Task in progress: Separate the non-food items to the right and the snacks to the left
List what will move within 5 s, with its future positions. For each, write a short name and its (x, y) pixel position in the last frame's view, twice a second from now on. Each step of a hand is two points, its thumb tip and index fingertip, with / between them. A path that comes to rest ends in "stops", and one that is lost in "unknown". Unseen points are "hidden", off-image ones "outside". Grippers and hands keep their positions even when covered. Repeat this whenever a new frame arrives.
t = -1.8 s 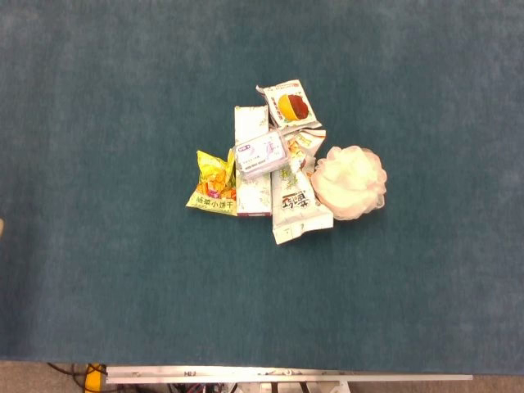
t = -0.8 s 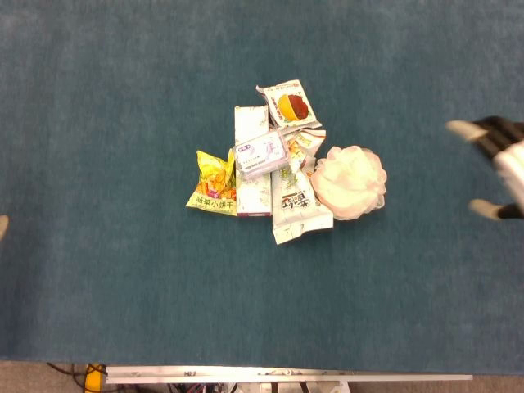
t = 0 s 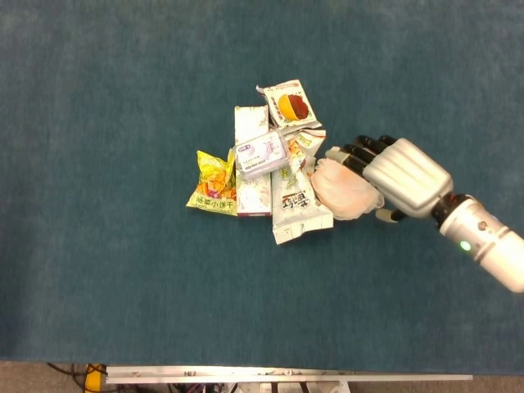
pink bath pouf: (349, 183) (348, 182) (363, 179) (371, 156) (375, 138) (370, 140) stops
small lilac plastic case: (262, 154) (262, 154) (262, 154) (262, 154) (262, 154) (262, 154) (262, 154) (267, 157) (298, 148) (362, 157) (402, 203)
left robot hand: outside outside outside outside outside outside outside outside outside (7, 231)/(0, 156) (20, 226)/(12, 150)
right robot hand: (378, 214)/(328, 153) (368, 209)/(320, 154) (370, 195)/(344, 157) (382, 174)/(357, 129) (385, 162)/(358, 104) (339, 172)/(302, 105) (299, 175)/(255, 118) (287, 176)/(248, 128) (310, 168)/(280, 120) (370, 180)/(347, 128) (398, 192)/(362, 131)

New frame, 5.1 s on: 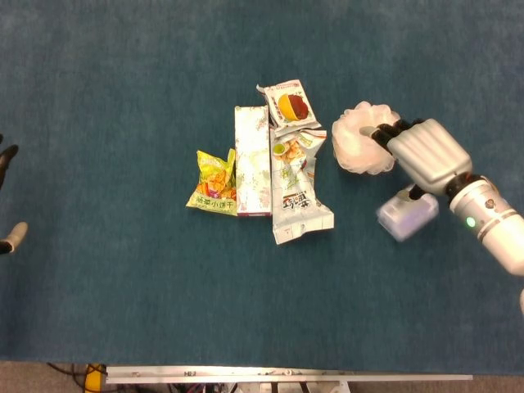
pink bath pouf: (368, 138) (369, 139) (369, 139) (369, 139) (377, 141) (382, 142) (373, 142) stops
long white snack bag: (298, 187) (298, 187) (300, 187) (308, 187) (315, 184) (313, 180) (275, 157) (251, 185) (260, 170) (228, 186) (202, 203)
square snack packet with yellow bowl picture: (290, 107) (290, 107) (291, 107) (295, 106) (309, 104) (315, 102) (314, 108) stops
left robot hand: (23, 225)/(15, 148) (20, 228)/(11, 151) (7, 235)/(0, 159) (7, 235)/(0, 159) (8, 237)/(0, 160) (8, 238)/(0, 161) (9, 238)/(0, 161) (10, 239)/(0, 162) (14, 238)/(2, 160) (9, 240)/(1, 163) (8, 241)/(0, 164)
right robot hand: (401, 194)/(362, 131) (363, 196)/(314, 135) (333, 208)/(277, 162) (329, 203)/(289, 167) (337, 199)/(303, 162) (332, 201)/(305, 163) (300, 176)/(279, 139) (274, 204)/(248, 170) (284, 188)/(261, 152) (265, 190)/(226, 135) (268, 181)/(222, 112)

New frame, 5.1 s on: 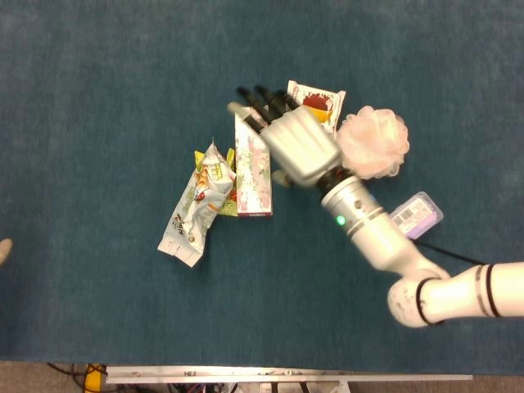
pink bath pouf: (373, 142) (373, 142) (379, 146) (373, 142) (373, 143) (399, 162) (400, 147) stops
left robot hand: (8, 242)/(0, 165) (9, 245)/(0, 168) (2, 247)/(0, 170) (5, 247)/(0, 170) (6, 249)/(0, 172) (12, 247)/(2, 170) (13, 247)/(5, 170) (3, 251)/(0, 174) (0, 256)/(0, 180) outside outside
right robot hand: (275, 175)/(231, 106) (341, 135)/(309, 60) (368, 136)/(339, 65) (404, 137)/(375, 60) (382, 183)/(338, 118) (423, 197)/(379, 138) (418, 163)/(390, 97) (353, 138)/(327, 73) (329, 137)/(304, 68) (320, 142)/(297, 75) (319, 146)/(299, 82)

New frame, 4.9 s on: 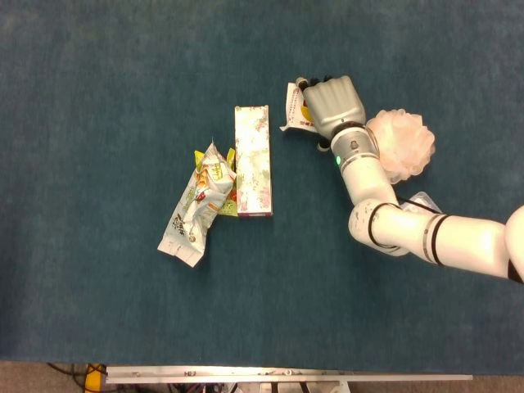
long white snack bag: (198, 206) (198, 206) (198, 206) (194, 212) (191, 218) (189, 223) stops
square snack packet with yellow bowl picture: (314, 111) (308, 118) (256, 115) (224, 129) (204, 134) (201, 131) (201, 131) (201, 131) (203, 131) (209, 132) (209, 132)
white and pink toothpaste box: (253, 160) (253, 160) (253, 160) (253, 160) (253, 160) (253, 160) (253, 160) (253, 160) (258, 160) (284, 158) (316, 157)
right robot hand: (321, 147)/(300, 82) (313, 142)/(297, 84) (269, 148)/(247, 83) (240, 160)/(214, 95) (224, 162)/(196, 92) (251, 163)/(213, 91) (281, 198)/(228, 137) (268, 211)/(219, 157) (268, 209)/(217, 155) (298, 207)/(245, 150) (338, 204)/(287, 146)

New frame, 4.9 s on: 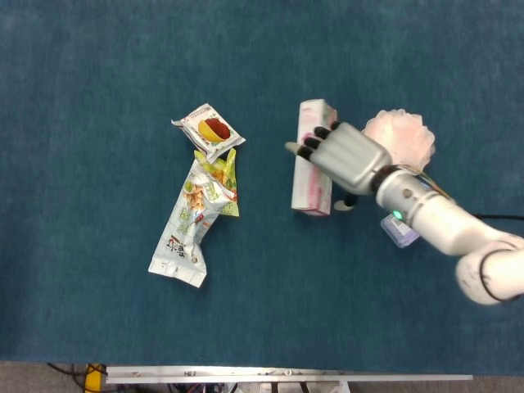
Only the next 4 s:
pink bath pouf: (397, 146) (397, 146) (397, 146) (397, 146) (403, 148) (428, 155) (451, 161) stops
white and pink toothpaste box: (314, 157) (323, 158) (327, 159) (328, 159) (340, 165) (368, 177) (386, 180) (382, 178) (382, 178)
right robot hand: (337, 205)/(287, 146) (342, 200)/(287, 145) (347, 197)/(287, 146) (351, 195)/(291, 149) (358, 194)/(306, 153) (384, 197)/(336, 157) (404, 193)/(360, 151) (424, 170)/(391, 113) (453, 150)/(428, 80)

